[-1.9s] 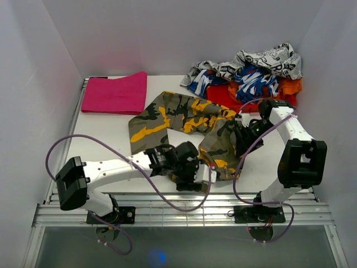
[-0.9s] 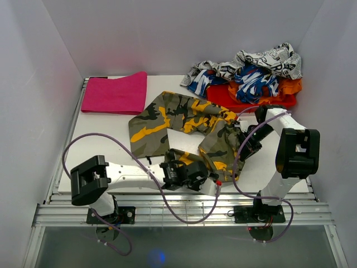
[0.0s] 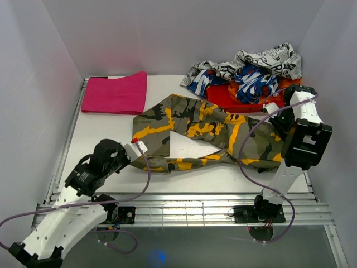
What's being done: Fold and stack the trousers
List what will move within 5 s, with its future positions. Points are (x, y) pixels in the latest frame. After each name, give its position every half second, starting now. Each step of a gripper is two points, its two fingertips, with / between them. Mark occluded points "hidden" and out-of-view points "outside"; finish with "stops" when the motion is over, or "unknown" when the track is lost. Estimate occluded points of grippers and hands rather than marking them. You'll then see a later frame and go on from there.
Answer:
camouflage trousers: (210, 136) (211, 136) (208, 139) (205, 141) (205, 141) (206, 141) (206, 141) (205, 140) (205, 140) (210, 140) (216, 140)
robot's left gripper: (124, 154)/(124, 154) (114, 164)/(114, 164) (117, 166)/(117, 166) (135, 145)/(144, 154) (144, 143)/(155, 148) (144, 143)/(152, 148) (145, 135)/(145, 135) (151, 123)/(151, 123) (143, 81)/(143, 81) (151, 127)/(151, 127) (140, 108)/(140, 108)
robot's right gripper: (284, 141)/(284, 141) (290, 139)/(290, 139) (293, 134)/(300, 128) (274, 134)/(284, 121) (248, 164)/(253, 152) (252, 155)/(253, 154) (247, 147)/(254, 135) (252, 173)/(258, 158) (257, 142)/(257, 142) (268, 117)/(268, 117) (295, 118)/(295, 118)

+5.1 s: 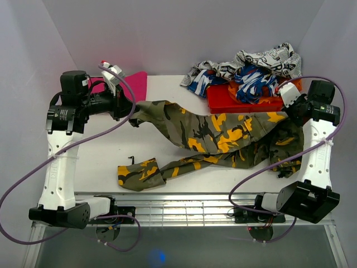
camouflage trousers: (218, 140) (209, 134) (209, 149) (201, 143) (199, 143) (199, 143) (199, 143) (199, 144) (199, 144) (199, 144) (200, 147)
robot's left gripper: (139, 107)/(139, 107) (95, 90)/(95, 90) (77, 129)/(77, 129) (81, 127)/(89, 116) (78, 110)/(91, 112) (95, 125)/(102, 137) (93, 126)/(95, 130) (77, 124)/(86, 124) (82, 126)/(89, 126) (89, 130)/(94, 135) (91, 132)/(91, 132)
robot's right gripper: (295, 118)/(295, 118) (294, 129)/(294, 129) (284, 141)/(284, 141) (261, 113)/(261, 113) (256, 113)/(256, 113) (257, 111)/(257, 111) (257, 115)/(257, 115) (260, 121)/(260, 121) stops

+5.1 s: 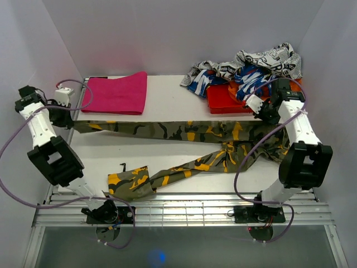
camouflage trousers: (200, 147) (200, 149) (195, 136) (197, 136) (197, 136) (197, 138) (197, 142) stops
robot's left gripper: (73, 124)/(73, 124) (63, 128)/(63, 128) (79, 106)/(79, 106) (68, 111)/(82, 112) (87, 114)/(92, 113) (81, 127)/(86, 126) (73, 131)/(83, 132) (123, 153)/(126, 164) (138, 173)/(139, 185) (136, 174)/(136, 174) (113, 153)/(113, 153)
robot's right gripper: (269, 123)/(269, 123) (276, 134)/(276, 134) (255, 104)/(256, 102) (269, 116)/(275, 104) (267, 130)/(270, 127) (276, 144)/(279, 141) (281, 141)/(291, 134) (277, 168)/(286, 157) (281, 179)/(289, 168) (281, 182)/(287, 173) (286, 179)/(289, 176)

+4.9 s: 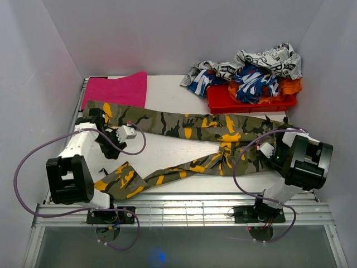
camouflage trousers: (197, 143) (197, 143) (195, 142) (204, 135) (200, 139) (195, 141) (195, 141) (197, 140) (199, 139) (197, 139) (196, 140)
robot's left gripper: (115, 150)/(118, 158) (130, 157)/(131, 171) (120, 166)/(120, 166) (92, 116)/(92, 116) (93, 150)/(93, 151) (80, 139)/(87, 151) (84, 149)/(90, 156) (88, 141)/(88, 141) (96, 157)/(97, 160) (77, 135)/(83, 146) (79, 138)/(89, 143)
robot's right gripper: (286, 178)/(288, 175) (286, 176)/(288, 173) (287, 176)/(290, 173) (288, 178)/(291, 175) (292, 179)/(295, 176) (294, 177)/(297, 174) (295, 177)/(298, 173) (296, 177)/(299, 174) (295, 177)/(298, 174) (290, 166)/(295, 161) (251, 178)/(254, 169)

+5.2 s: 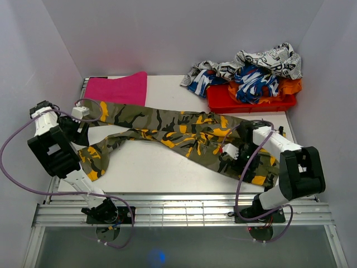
camouflage trousers: (196, 140) (196, 140) (193, 138) (189, 134) (190, 142) (187, 142) (187, 143) (187, 143) (190, 139) (195, 136) (195, 146)
robot's left gripper: (79, 139)/(89, 144) (78, 146)/(88, 152) (82, 149)/(82, 149) (71, 117)/(71, 117) (79, 162)/(87, 175) (75, 155)/(83, 165) (74, 148)/(82, 159) (75, 153)/(83, 162) (79, 138)/(79, 138) (74, 136)/(74, 136) (83, 170)/(84, 171)
robot's right gripper: (249, 182)/(252, 172) (261, 184)/(262, 181) (270, 178)/(270, 178) (276, 168)/(276, 168) (280, 172)/(280, 172) (281, 172)/(281, 172) (282, 174)/(282, 174) (283, 177)/(283, 177) (283, 176)/(283, 176) (286, 176)/(286, 176) (291, 188)/(291, 188)

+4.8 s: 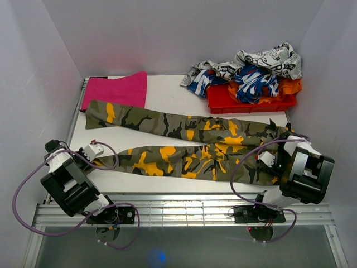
camouflage trousers: (194, 146) (195, 148) (194, 149) (192, 149) (191, 149) (192, 149) (192, 151) (189, 152) stops
robot's left gripper: (87, 167)/(87, 167) (71, 158)/(79, 168) (79, 160)/(88, 166) (88, 163)/(88, 163) (69, 135)/(79, 140) (93, 158)/(100, 162) (90, 171)/(96, 176) (77, 130)/(89, 136) (76, 104)/(86, 102) (89, 101)/(99, 100) (94, 103)/(96, 103)
robot's right gripper: (290, 186)/(290, 186) (294, 185)/(294, 185) (296, 184)/(296, 184) (297, 183)/(297, 183) (291, 184)/(297, 175) (281, 150)/(284, 147) (281, 149)/(283, 148) (279, 137)/(285, 133) (271, 140)/(277, 135) (277, 134)/(283, 130) (281, 140)/(287, 136)

